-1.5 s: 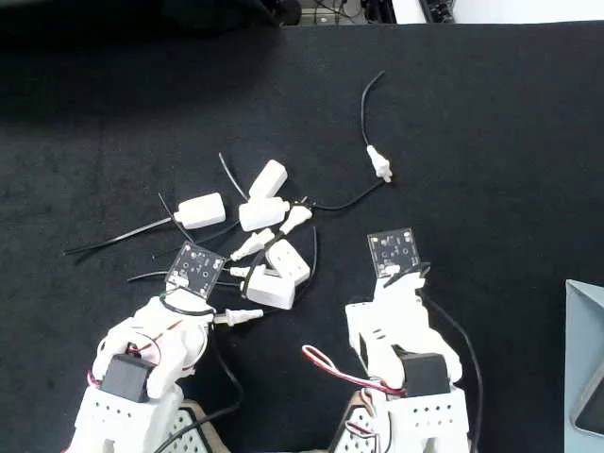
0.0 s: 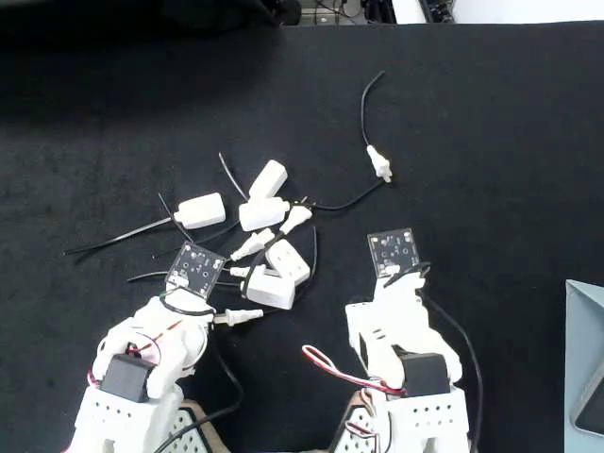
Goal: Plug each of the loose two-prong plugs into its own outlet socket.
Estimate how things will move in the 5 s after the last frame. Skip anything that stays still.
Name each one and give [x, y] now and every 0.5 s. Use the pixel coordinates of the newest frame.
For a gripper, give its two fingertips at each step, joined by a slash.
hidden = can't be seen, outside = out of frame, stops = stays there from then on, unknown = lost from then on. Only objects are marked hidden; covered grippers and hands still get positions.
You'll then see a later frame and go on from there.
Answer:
left gripper: [184, 302]/[192, 306] [168, 300]/[176, 303] [152, 299]/[161, 300] [148, 298]/[156, 299] [147, 297]/[156, 298] [147, 297]/[156, 298] [147, 297]/[156, 298] [147, 297]/[156, 298] [147, 297]/[156, 298] [146, 296]/[155, 297] [148, 292]/[156, 293]
right gripper: [381, 294]/[390, 293] [382, 293]/[391, 291] [383, 291]/[391, 289] [392, 251]/[406, 249] [386, 200]/[408, 195] [372, 160]/[400, 152] [369, 166]/[394, 157] [373, 165]/[391, 158] [377, 154]/[393, 148] [384, 128]/[399, 125] [366, 185]/[381, 180]

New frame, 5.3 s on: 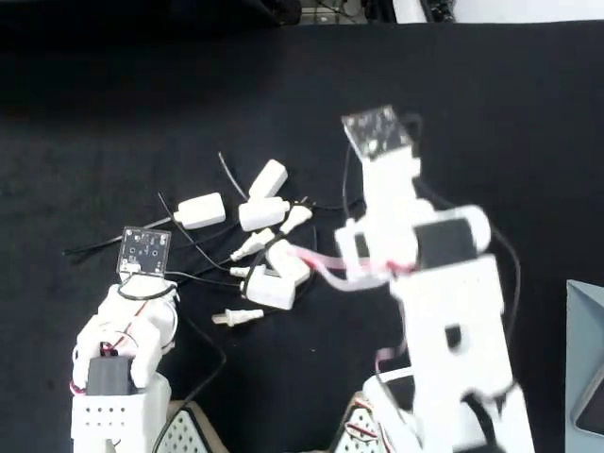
white two-prong plug with black cord: [355, 236] [339, 267] [307, 278] [274, 289] [281, 291] [282, 280] [305, 273] [318, 269] stops
left gripper: [150, 286]/[159, 287] [149, 246]/[158, 247] [180, 234]/[188, 236] [211, 222]/[218, 224] [268, 245]/[274, 247] [258, 250]/[264, 253] [194, 233]/[211, 247] [182, 215]/[205, 237] [231, 200]/[252, 223] [249, 196]/[265, 218] [249, 189]/[261, 210]
right gripper: [352, 247]/[367, 242] [337, 282]/[352, 275] [300, 286]/[314, 275] [263, 291]/[276, 275] [271, 292]/[284, 274] [270, 280]/[284, 267] [292, 274]/[308, 264] [306, 270]/[322, 261] stops

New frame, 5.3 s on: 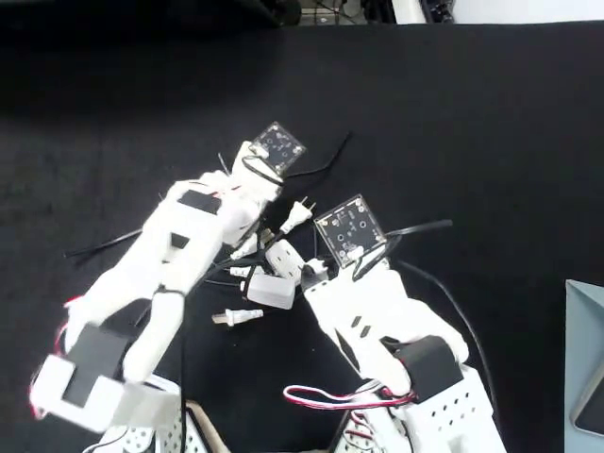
white two-prong plug with black cord: [318, 269] [318, 269] [318, 269] [318, 269] [318, 269] [318, 269] [318, 269] [318, 269] [318, 269] [317, 267] [305, 263]
white outlet socket with black cord: hidden hidden hidden [198, 278] [183, 261] [183, 261] [183, 261] [199, 229] [188, 234] [176, 238] [167, 242]
white outlet socket with black cord: hidden hidden [200, 210] [200, 210] [200, 210] [200, 210] [200, 210] [210, 193] stops
left gripper: [241, 179]/[254, 201] [205, 228]/[221, 249] [190, 277]/[210, 298] [185, 271]/[206, 293] [168, 252]/[187, 274] [173, 248]/[197, 268] [175, 249]/[193, 272] [188, 221]/[208, 241] [176, 227]/[195, 247] [162, 229]/[187, 255] [138, 226]/[171, 254]
right gripper: [306, 270]/[322, 261] [306, 270]/[322, 261] [306, 270]/[322, 262] [307, 271]/[323, 262] [307, 271]/[323, 262] [307, 271]/[323, 262] [307, 271]/[323, 262] [307, 271]/[323, 262] [307, 271]/[323, 262] [306, 268]/[322, 260] [295, 264]/[310, 255]

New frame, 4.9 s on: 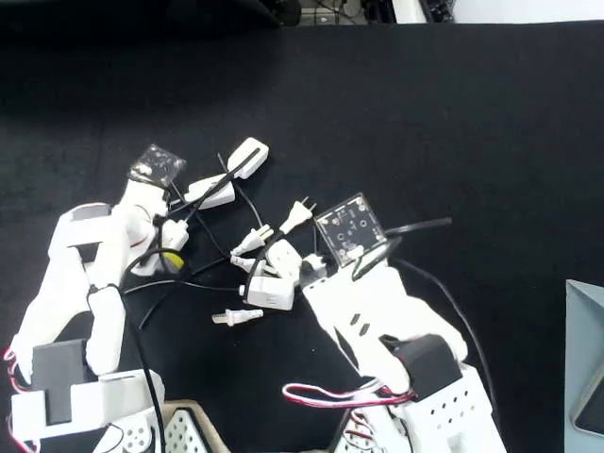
white two-prong plug with black cord: [315, 265] [264, 257] [183, 257] hidden hidden hidden hidden hidden hidden hidden hidden
left gripper: [150, 230]/[182, 261] [90, 210]/[126, 226] [38, 247]/[72, 259] [31, 252]/[63, 262] [24, 256]/[55, 266] [23, 257]/[53, 267] [23, 257]/[53, 267] [23, 257]/[53, 267] [23, 257]/[53, 268] [23, 257]/[53, 268] [26, 260]/[59, 271]
right gripper: [305, 265]/[321, 257] [255, 260]/[269, 248] [174, 264]/[186, 250] [166, 258]/[177, 244] [158, 252]/[169, 238] [164, 246]/[175, 232] [161, 245]/[172, 231] [161, 248]/[172, 234] [162, 250]/[173, 235] [163, 251]/[174, 237] [222, 191]/[235, 179]

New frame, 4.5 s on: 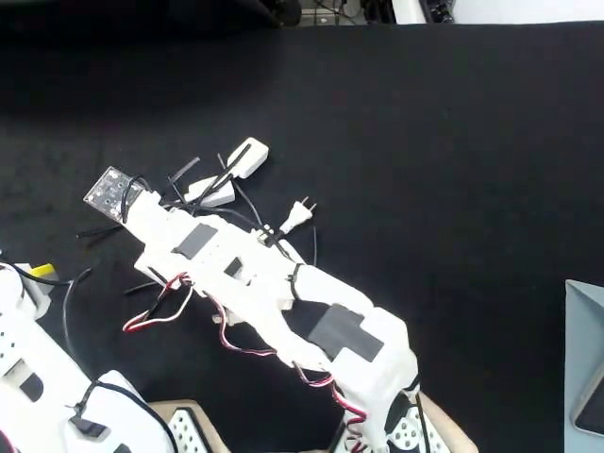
white two-prong plug with black cord: hidden hidden [288, 125] hidden hidden hidden [307, 126] [307, 126] [307, 126] hidden [307, 126]
white outlet socket with black cord: hidden hidden [293, 126] hidden hidden [315, 136] stops
white two-prong plug with black cord: [296, 217] [296, 217] [296, 217] [296, 217] [296, 217] [296, 217] hidden hidden hidden [293, 195] [296, 191]
white two-prong plug with black cord: [251, 241] [251, 241] [251, 241] [251, 241] [251, 241] [251, 241] [251, 241] [251, 241] [248, 238] [241, 232] [240, 231]
left gripper: [23, 257]/[53, 268] [26, 260]/[59, 271] [30, 262]/[66, 275] [31, 262]/[68, 274] [36, 265]/[74, 278] [41, 262]/[79, 276] [49, 270]/[89, 285] [50, 271]/[90, 286] [53, 273]/[93, 290] stops
right gripper: [163, 251]/[174, 237] [222, 191]/[235, 179] [280, 130]/[295, 121] [302, 130]/[317, 124] [296, 131]/[325, 122] [292, 196]/[320, 182] [284, 226]/[308, 210] [287, 229]/[307, 213] [294, 218]/[307, 207] [305, 205]/[316, 194] [331, 197]/[351, 185]

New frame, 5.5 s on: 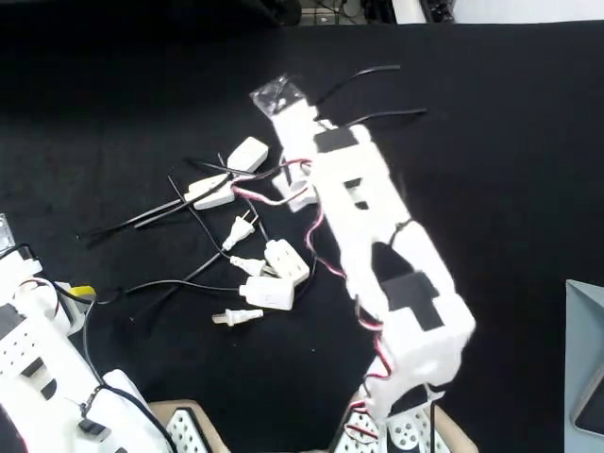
white two-prong plug with black cord: [297, 190] [294, 185] [294, 186] hidden [294, 210] [310, 261] [310, 259] [311, 257] [318, 255] [325, 254] [332, 253]
left gripper: [53, 273]/[93, 290] [55, 275]/[95, 292] [56, 276]/[97, 293] [56, 276]/[97, 293] [56, 276]/[97, 293] [92, 264]/[133, 275] [106, 266]/[147, 278] [119, 268]/[161, 281] [118, 266]/[161, 279] [118, 263]/[160, 276] [117, 260]/[160, 274]
right gripper: [291, 198]/[310, 180] [289, 195]/[303, 178] [290, 194]/[301, 179] [290, 196]/[300, 182] [294, 217]/[305, 203] [312, 270]/[322, 256] [312, 268]/[322, 254] [312, 266]/[322, 252] [319, 265]/[328, 250] [325, 263]/[334, 249] [331, 261]/[341, 247]

